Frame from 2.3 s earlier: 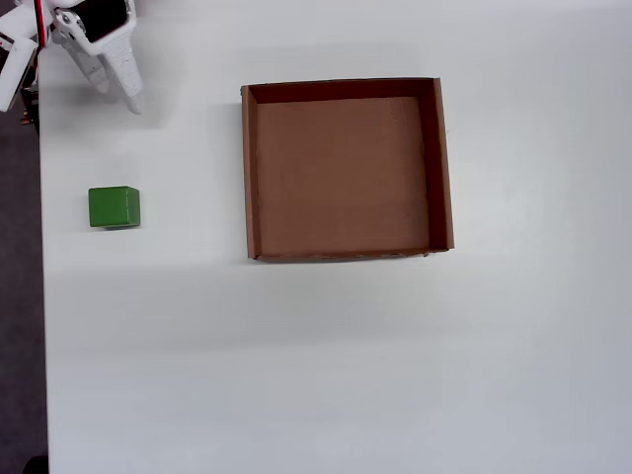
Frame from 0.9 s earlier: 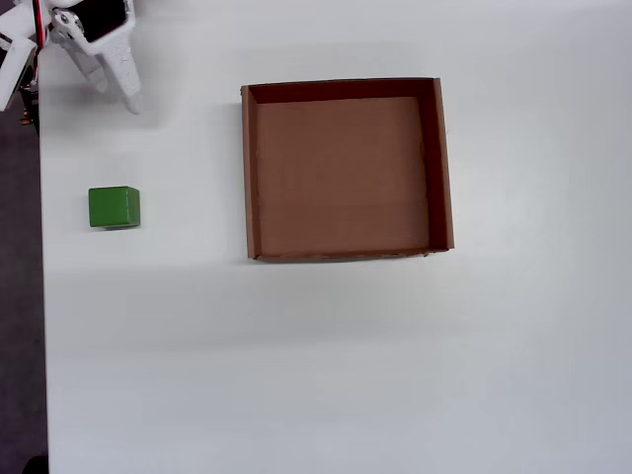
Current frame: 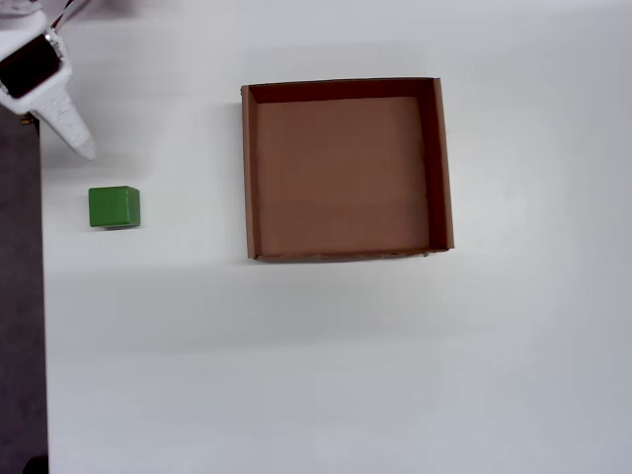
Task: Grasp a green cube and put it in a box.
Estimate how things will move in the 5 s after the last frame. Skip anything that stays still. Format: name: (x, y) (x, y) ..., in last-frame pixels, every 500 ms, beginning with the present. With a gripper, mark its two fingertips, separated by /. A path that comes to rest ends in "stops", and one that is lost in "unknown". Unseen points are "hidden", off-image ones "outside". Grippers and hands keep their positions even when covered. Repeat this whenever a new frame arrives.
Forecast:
green cube: (115, 207) (115, 207) (115, 207) (115, 207) (115, 207) (114, 207) (114, 207) (114, 207) (113, 208) (115, 207) (153, 180)
gripper: (23, 133)/(34, 159) (31, 195)/(54, 220) (48, 199)/(79, 221) (50, 185)/(83, 206) (53, 212)/(89, 231) (73, 213)/(108, 231) (77, 211)/(101, 223) (77, 215)/(95, 224) (75, 218)/(86, 224) (70, 219)/(79, 224) (94, 204)/(104, 209)

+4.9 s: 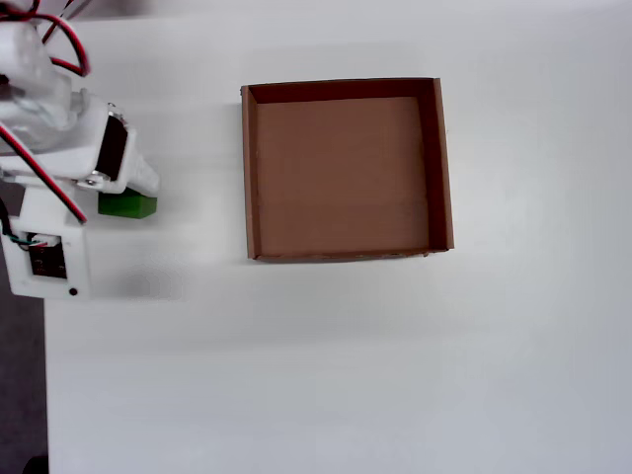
green cube: (128, 195) (254, 119) (299, 115) (295, 131) stops
gripper: (80, 211)/(89, 216) (210, 152)/(222, 153) (270, 157)/(281, 157) (267, 171)/(277, 171) (267, 164)/(278, 164) (245, 162)/(275, 164) (63, 113)/(85, 132) (77, 78)/(88, 99) (83, 81)/(93, 101) stops

